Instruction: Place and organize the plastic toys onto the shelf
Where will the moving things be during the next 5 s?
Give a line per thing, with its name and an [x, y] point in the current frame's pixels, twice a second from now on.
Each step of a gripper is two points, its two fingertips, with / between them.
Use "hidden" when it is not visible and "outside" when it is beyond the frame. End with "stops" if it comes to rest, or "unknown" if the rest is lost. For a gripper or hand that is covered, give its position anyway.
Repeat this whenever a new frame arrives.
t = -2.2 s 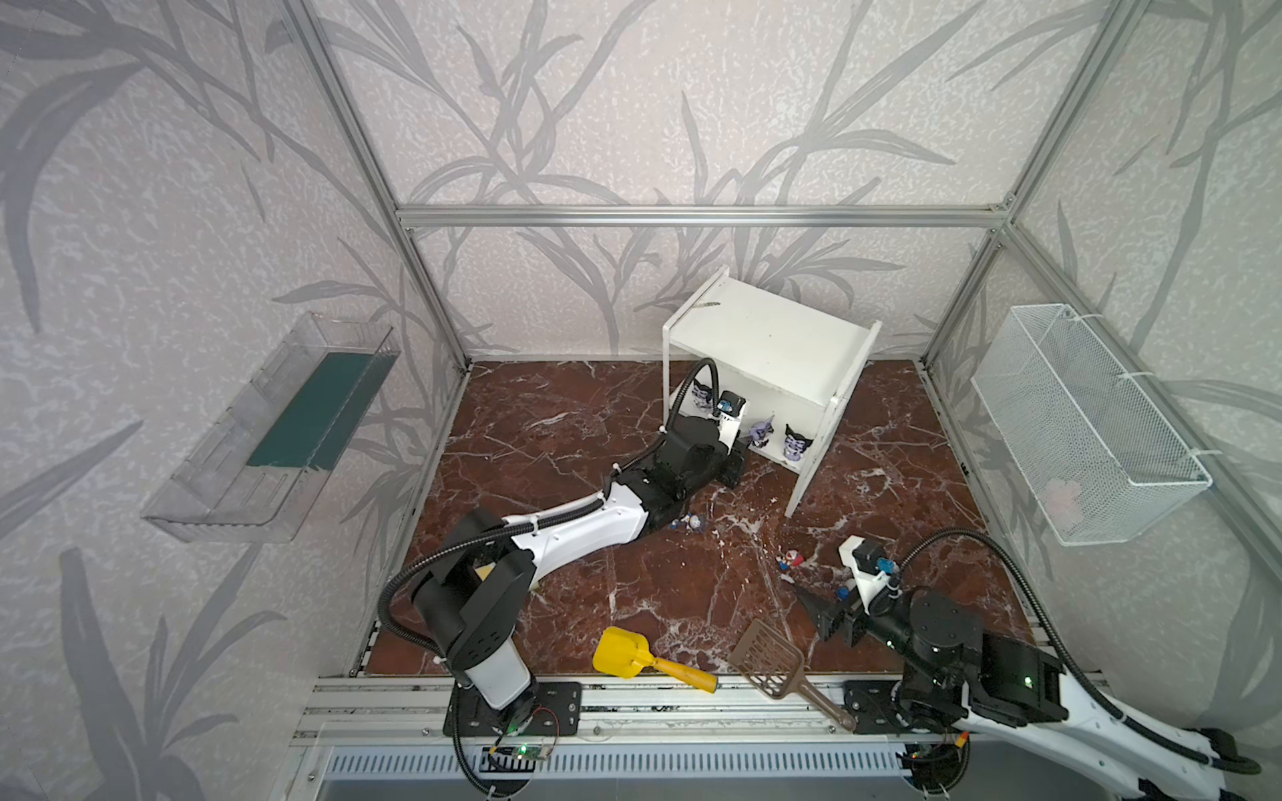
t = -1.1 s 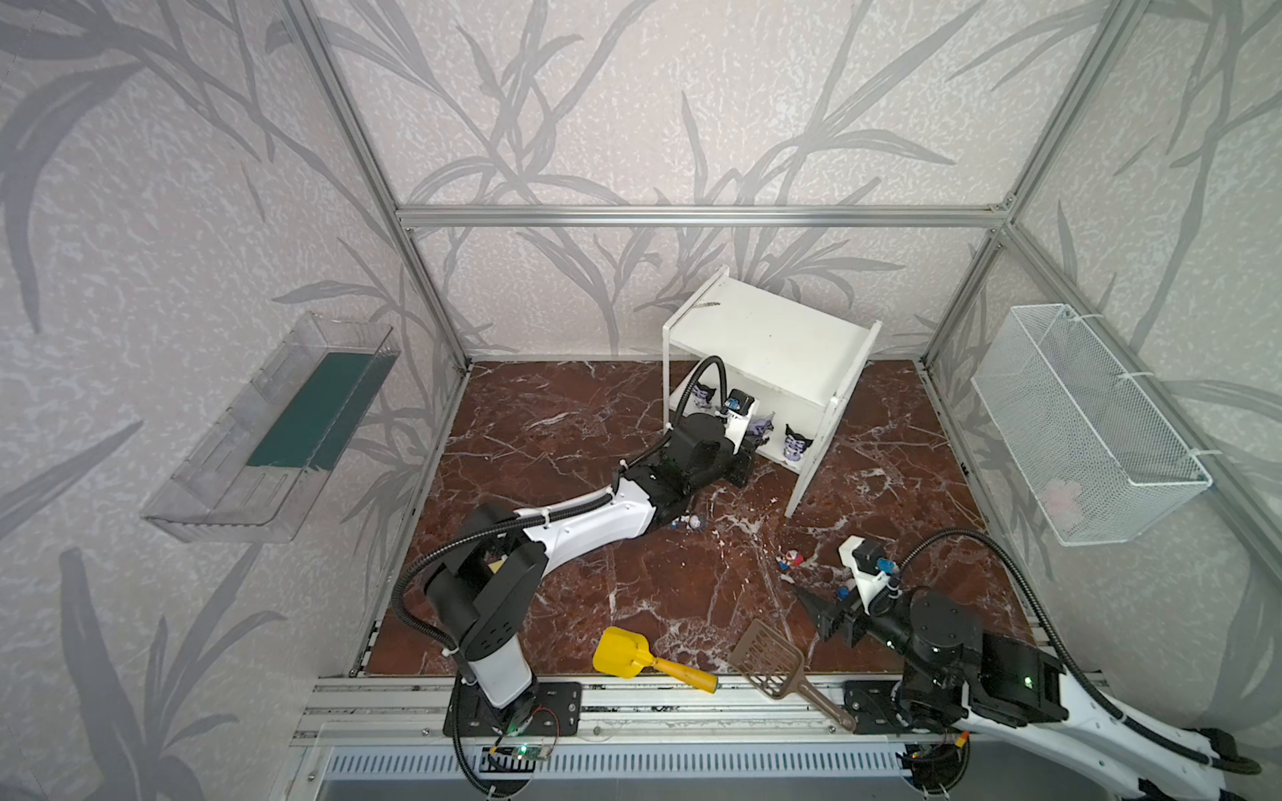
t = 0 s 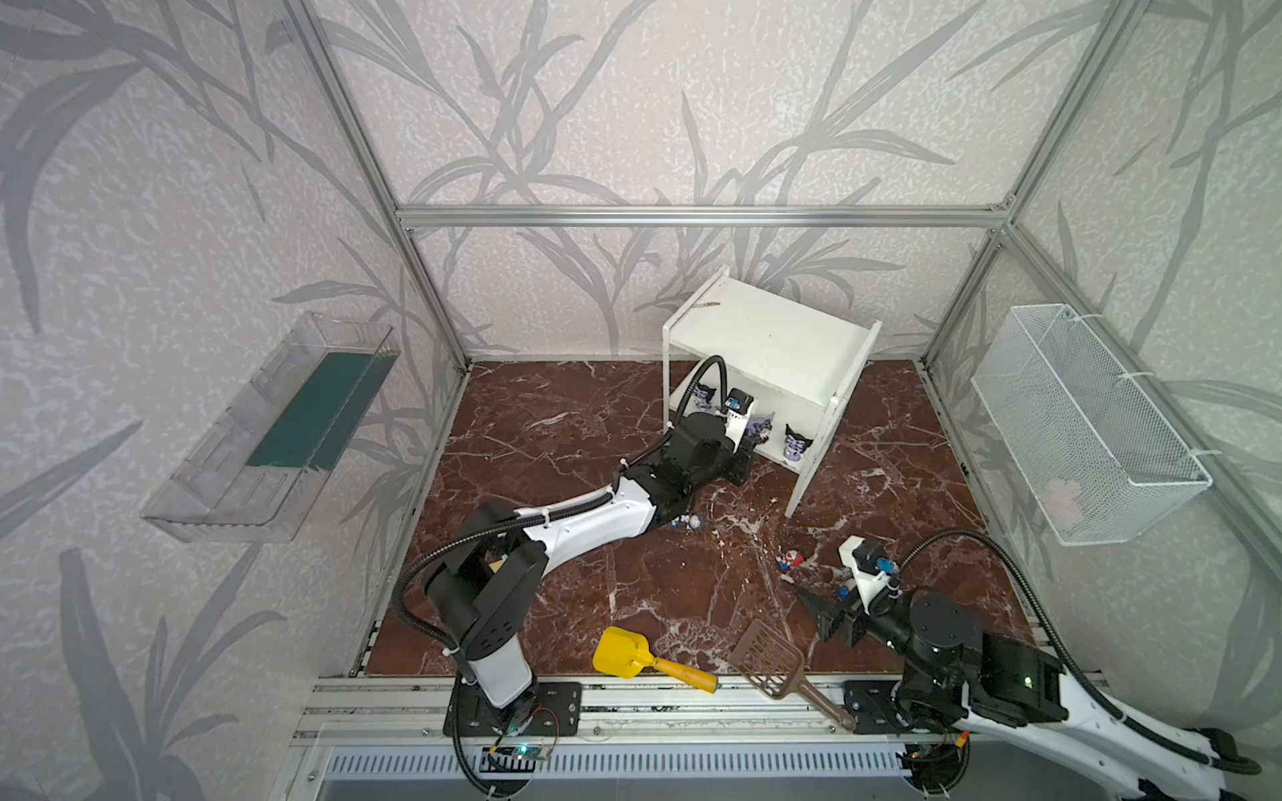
white and blue figurine: [845, 591] [845, 591] hidden hidden hidden hidden hidden hidden hidden hidden [721, 579]
robot's left gripper: [751, 432]/[760, 438] [727, 446]/[748, 460] [673, 478]/[717, 508] [658, 498]/[700, 530] [650, 505]/[693, 537] [652, 507]/[694, 538] [654, 508]/[696, 538] [643, 505]/[687, 533] [604, 503]/[655, 521] [601, 503]/[652, 519] [648, 534]/[691, 557]
robot's right gripper: [794, 585]/[831, 549] [792, 584]/[830, 551] [797, 567]/[847, 556] [824, 578]/[868, 589] [815, 569]/[856, 583] [804, 570]/[839, 580] [816, 588]/[831, 592] [782, 581]/[791, 579] [736, 561]/[745, 558] [715, 572]/[748, 555] [733, 573]/[763, 562]

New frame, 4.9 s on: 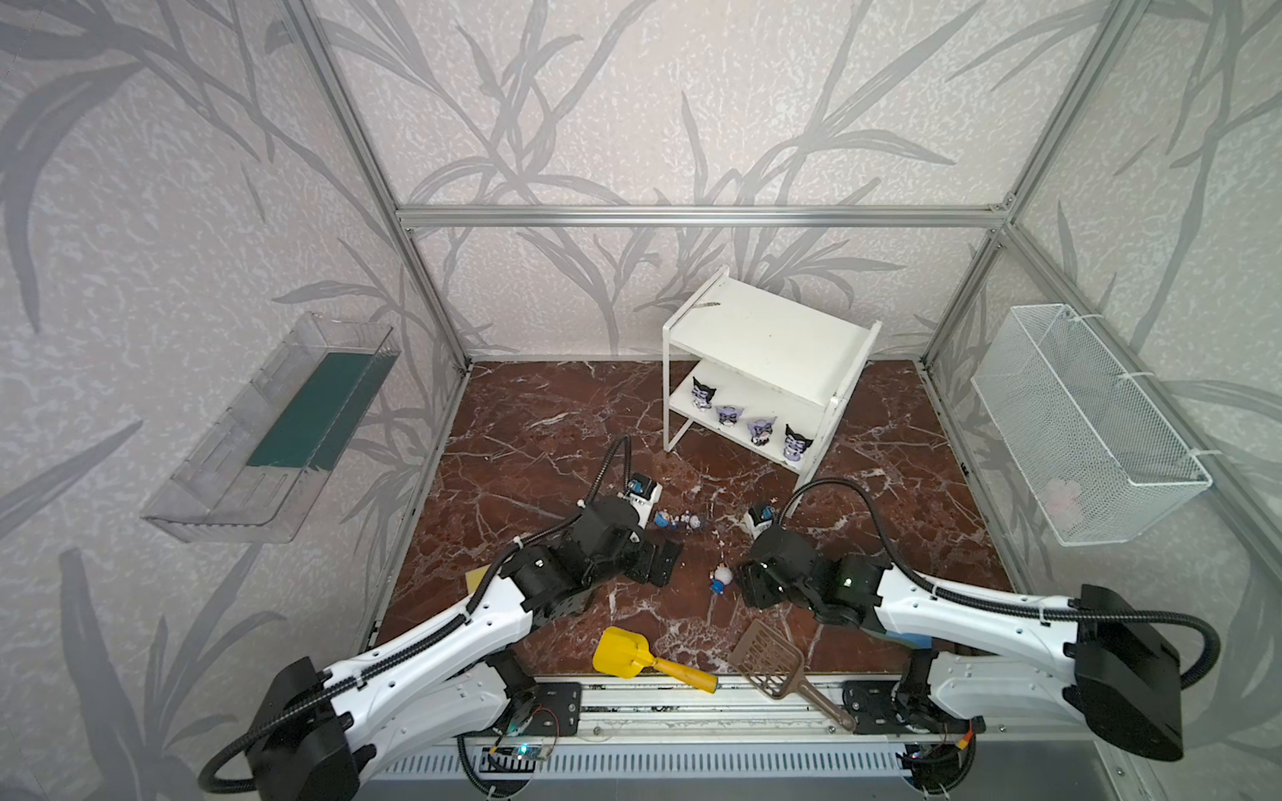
robot's left gripper: [638, 524]/[683, 546] [688, 572]/[721, 593] [716, 572]/[742, 584] [721, 575]/[732, 581] [699, 562]/[714, 571] [707, 573]/[732, 588] [716, 572]/[726, 578] [683, 556]/[693, 563] [707, 564]/[716, 572] [721, 574]/[741, 596] [725, 566]/[760, 600]
robot's right gripper: [733, 572]/[764, 560] [752, 581]/[781, 572] [774, 581]/[803, 573] [779, 582]/[808, 573] [780, 584]/[810, 573] [781, 584]/[810, 573] [781, 584]/[810, 573] [781, 585]/[810, 573] [788, 583]/[817, 573] [817, 577]/[849, 573] [819, 579]/[851, 576]

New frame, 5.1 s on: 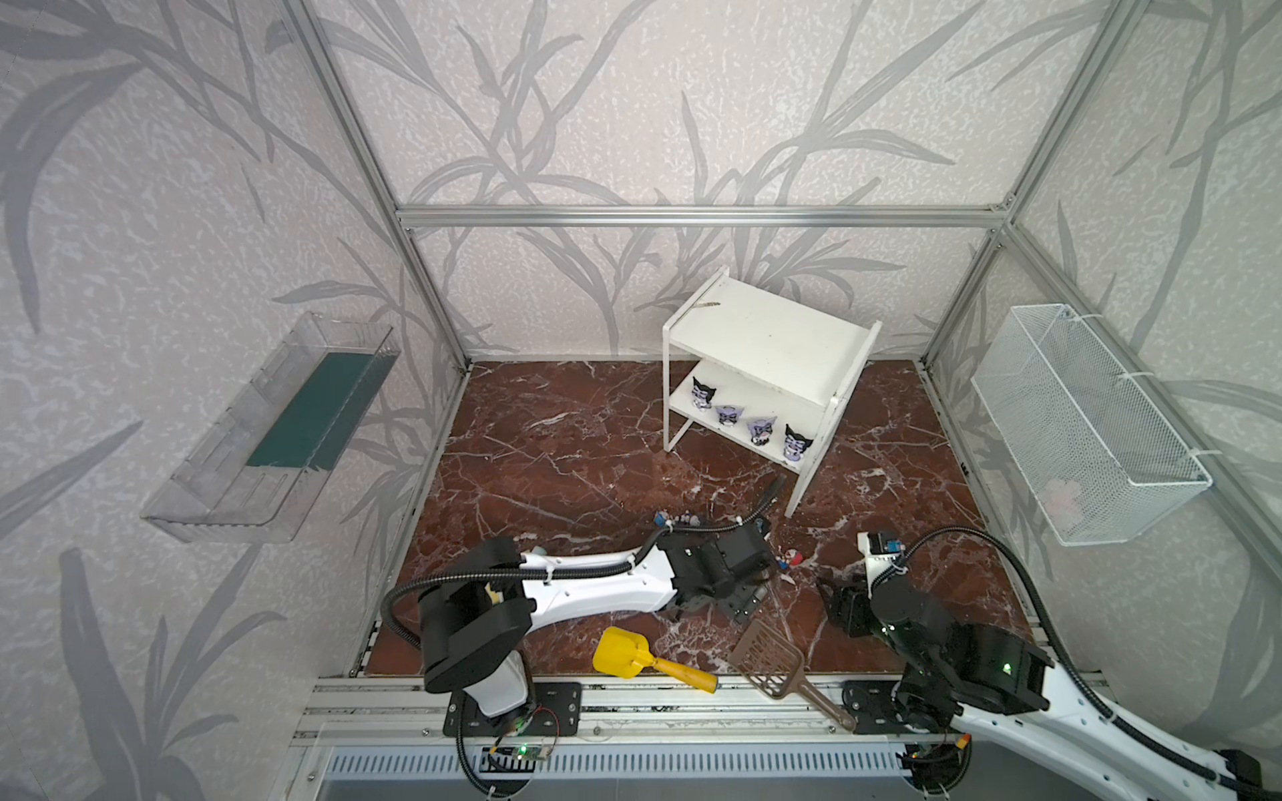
white and blue figurine: hidden hidden hidden hidden hidden hidden [769, 424] [804, 382] [812, 377] stops
robot's left gripper: [721, 565]/[756, 597] [724, 581]/[753, 606] [734, 583]/[755, 602] [734, 587]/[750, 602] [733, 587]/[745, 599] [735, 528]/[747, 539] [764, 410]/[778, 422] [807, 376]/[819, 389] [804, 369]/[813, 382] [819, 369]/[827, 381] [820, 369]/[830, 385]
robot's right gripper: [818, 579]/[851, 576] [810, 581]/[843, 576] [793, 595]/[830, 584] [792, 596]/[829, 584] [790, 599]/[828, 586] stops

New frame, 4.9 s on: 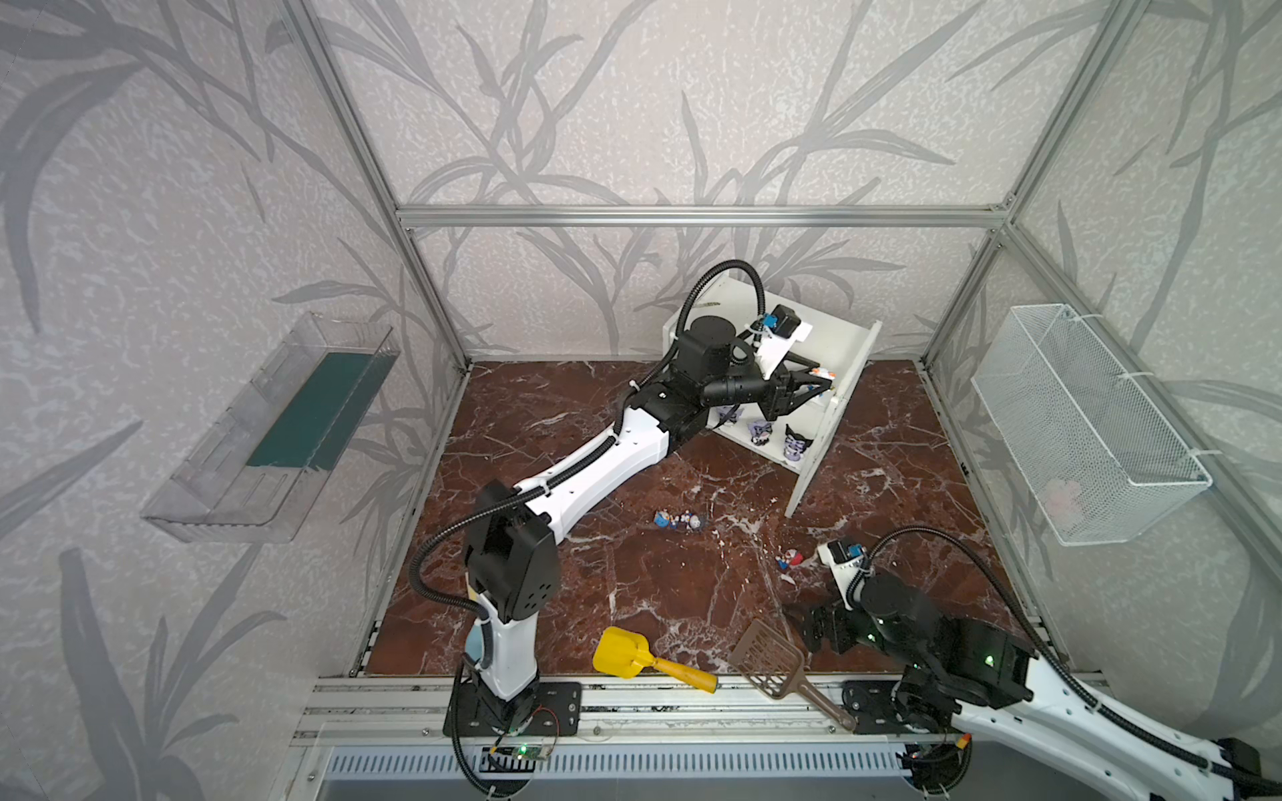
red and blue figurine: [789, 563] [789, 563] [789, 563] [789, 563] [787, 563] [763, 568] [718, 581] hidden hidden hidden [719, 579]
robot's left gripper: [820, 369]/[830, 385] [815, 360]/[834, 392] [767, 345]/[802, 390] [682, 436]/[721, 478] [652, 460]/[694, 496] [646, 475]/[688, 508] [657, 518]/[696, 545] [694, 566]/[723, 583] [719, 565]/[737, 574] [713, 564]/[732, 573] [705, 567]/[721, 576]
robot's right gripper: [784, 606]/[823, 585] [784, 606]/[823, 585] [789, 606]/[835, 596] [791, 564]/[823, 571] [777, 554]/[800, 560] [756, 559]/[767, 559] [707, 568]/[732, 560] [749, 571]/[789, 557] [772, 581]/[811, 566] stops

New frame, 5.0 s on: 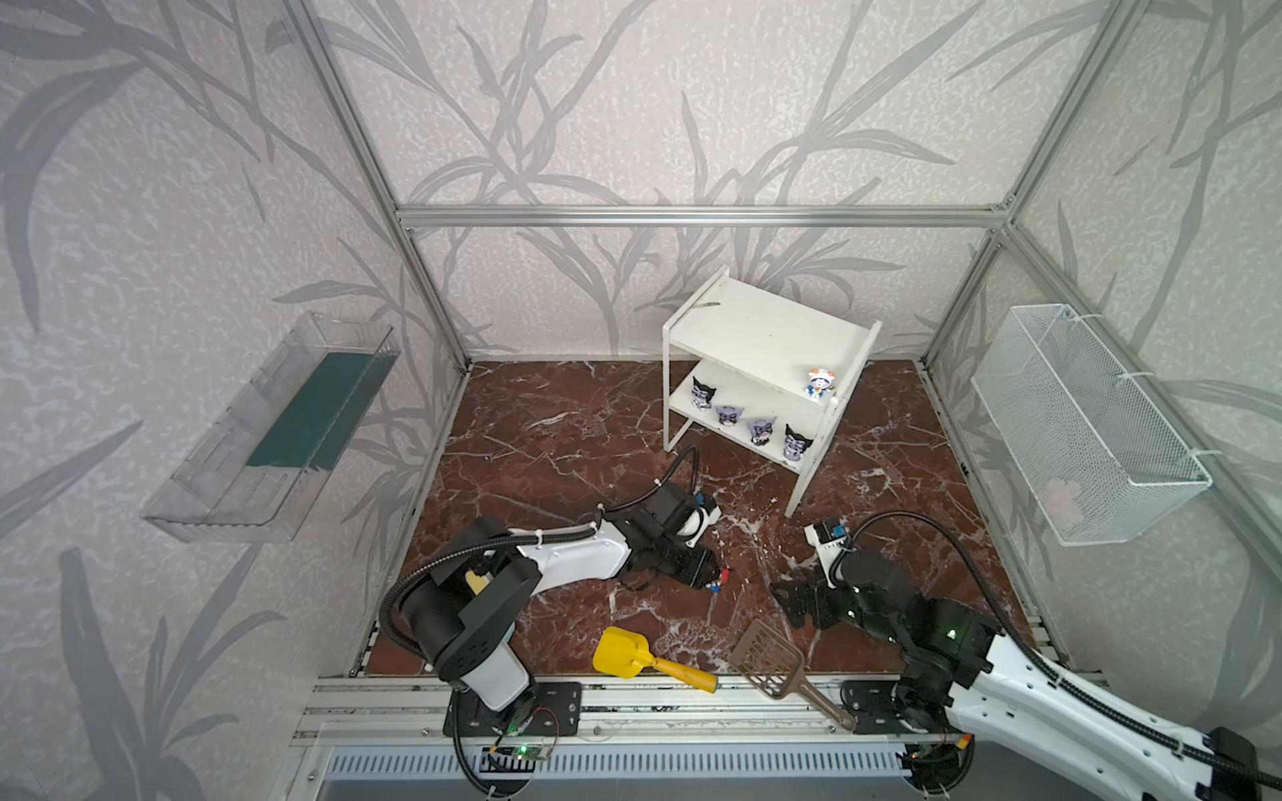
red and blue figurine: [719, 579] [719, 579] hidden [727, 585] [736, 519] [747, 437] [775, 388] [788, 379] [781, 362] stops
robot's left gripper: [705, 567]/[721, 576] [714, 572]/[730, 582] [723, 574]/[737, 583] [728, 574]/[738, 580] [733, 543]/[742, 551] [743, 437]/[752, 449] [776, 378]/[783, 391] [789, 365]/[794, 378] [780, 352]/[785, 365] stops
robot's right gripper: [772, 586]/[812, 569] [772, 585]/[812, 568] [774, 585]/[813, 567] [776, 587]/[816, 570] [778, 587]/[817, 570] [779, 590]/[816, 571] [786, 574]/[825, 549] [808, 554]/[850, 521] [832, 564]/[873, 522] [829, 572]/[867, 527] [829, 574]/[866, 528]

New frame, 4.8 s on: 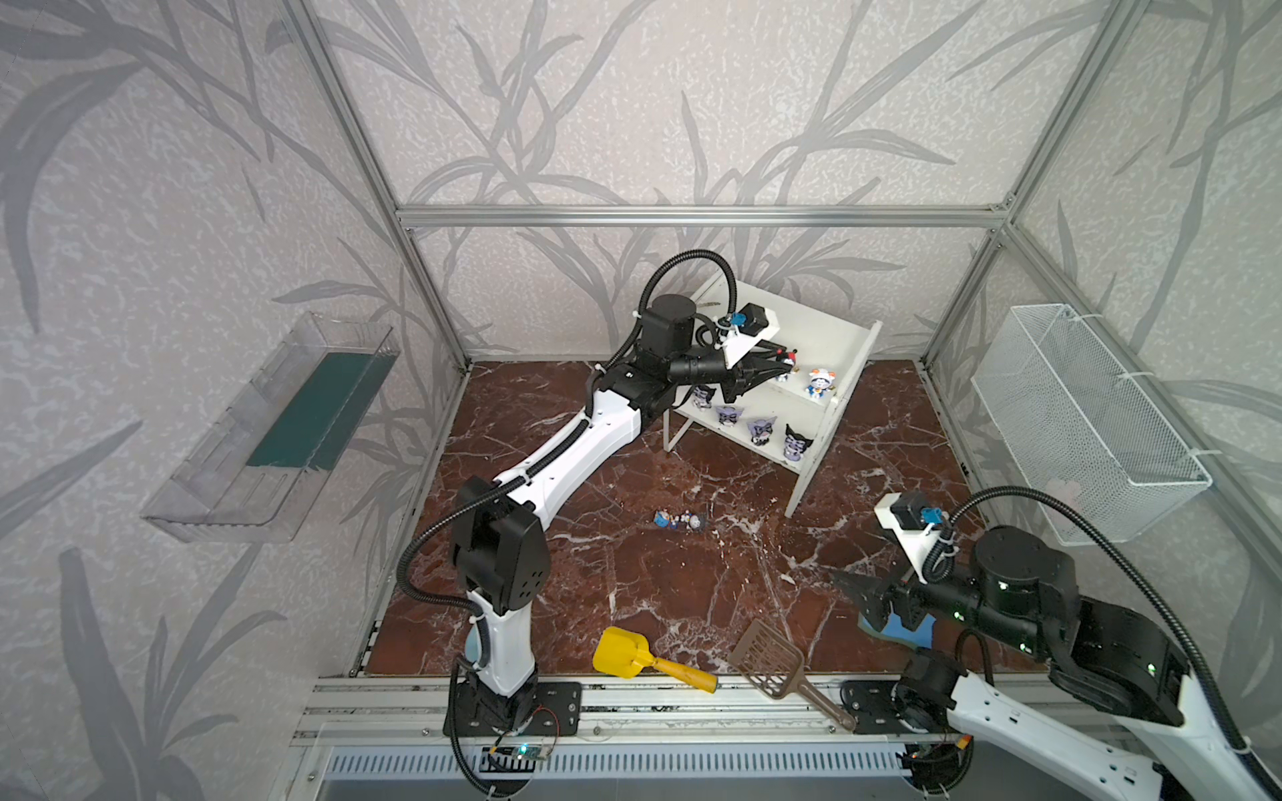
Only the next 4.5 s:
robot's left gripper: [786, 355]/[790, 367] [790, 355]/[793, 367] [788, 357]/[793, 376] [786, 352]/[793, 377] [782, 348]/[789, 375] [775, 349]/[783, 376] [737, 345]/[758, 396] [659, 434]/[697, 471] [657, 491]/[695, 502] [692, 500]/[712, 505]
robot's right gripper: [829, 573]/[866, 527] [829, 573]/[866, 527] [828, 574]/[865, 528] [824, 574]/[861, 528] [821, 577]/[857, 530] [819, 578]/[854, 532] [812, 581]/[845, 535] [786, 586]/[815, 541] stops

